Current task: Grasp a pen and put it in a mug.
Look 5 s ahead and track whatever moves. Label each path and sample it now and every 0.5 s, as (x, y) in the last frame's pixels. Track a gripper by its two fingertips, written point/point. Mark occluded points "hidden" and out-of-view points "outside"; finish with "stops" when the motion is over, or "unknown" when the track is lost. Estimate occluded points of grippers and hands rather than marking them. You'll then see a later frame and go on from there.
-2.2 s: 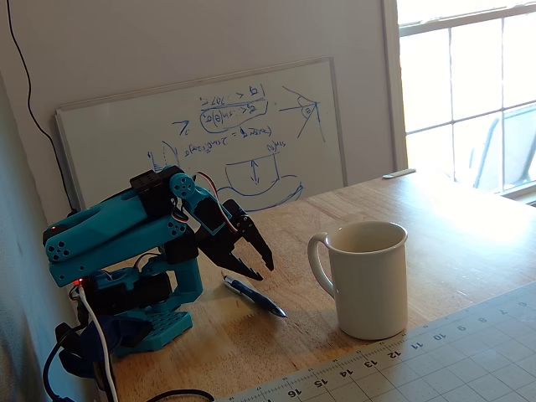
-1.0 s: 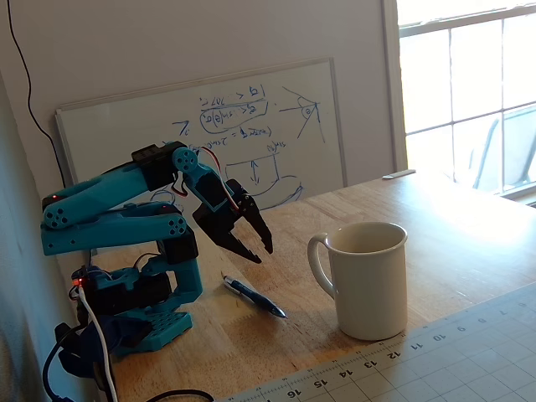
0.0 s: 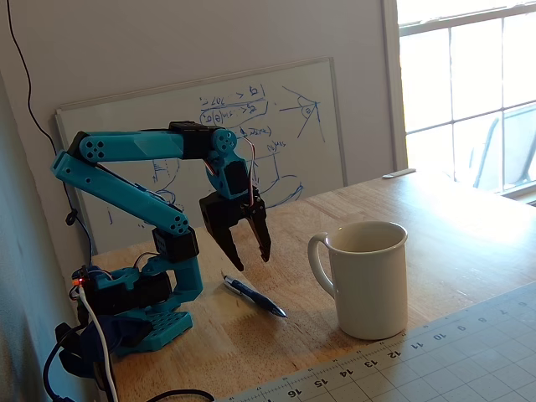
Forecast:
blue and silver pen: (254, 296) (254, 296) (254, 296) (254, 299) (258, 296) (258, 296) (258, 296) (259, 296) (269, 276) (279, 255) (281, 186)
black two-finger gripper: (242, 271)/(266, 261) (226, 265)/(251, 258) (222, 271)/(253, 263) (227, 289)/(260, 285) (239, 284)/(273, 281) (241, 285)/(269, 282) (242, 286)/(259, 284) (244, 286)/(255, 283) (252, 267)/(261, 262) (260, 248)/(268, 241) (270, 171)/(276, 165)

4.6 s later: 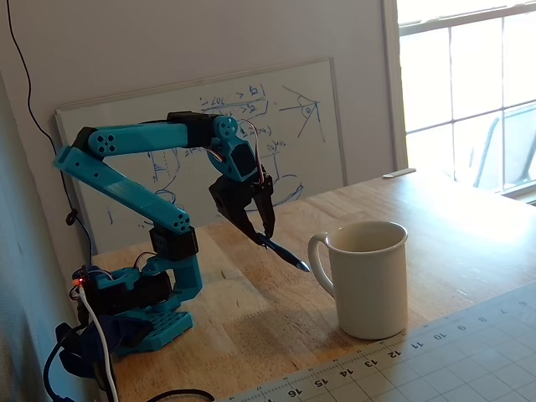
blue and silver pen: (281, 251) (280, 169) (304, 96) (360, 49) (384, 138) (385, 150) (374, 191) (362, 231) (353, 264) stops
black two-finger gripper: (261, 245)/(270, 237) (272, 153)/(278, 146) (300, 74)/(303, 70) (349, 23)/(353, 23) (380, 114)/(384, 114) (383, 123)/(387, 126) (378, 116)/(383, 119) (374, 109)/(379, 112) (365, 109)/(370, 110) (339, 138)/(342, 132) (314, 168)/(316, 158)

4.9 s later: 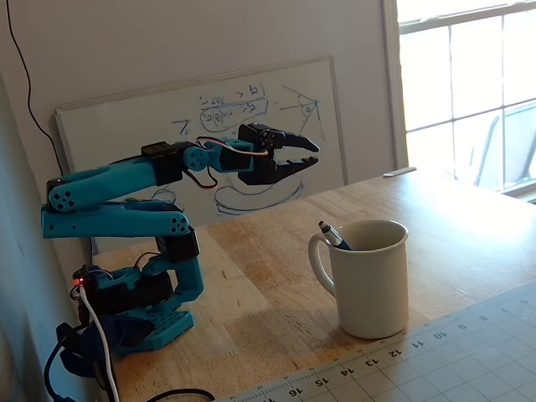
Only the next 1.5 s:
black two-finger gripper: (318, 160)/(319, 150) (298, 199)/(301, 190) (279, 238)/(283, 229) (259, 277)/(265, 269)

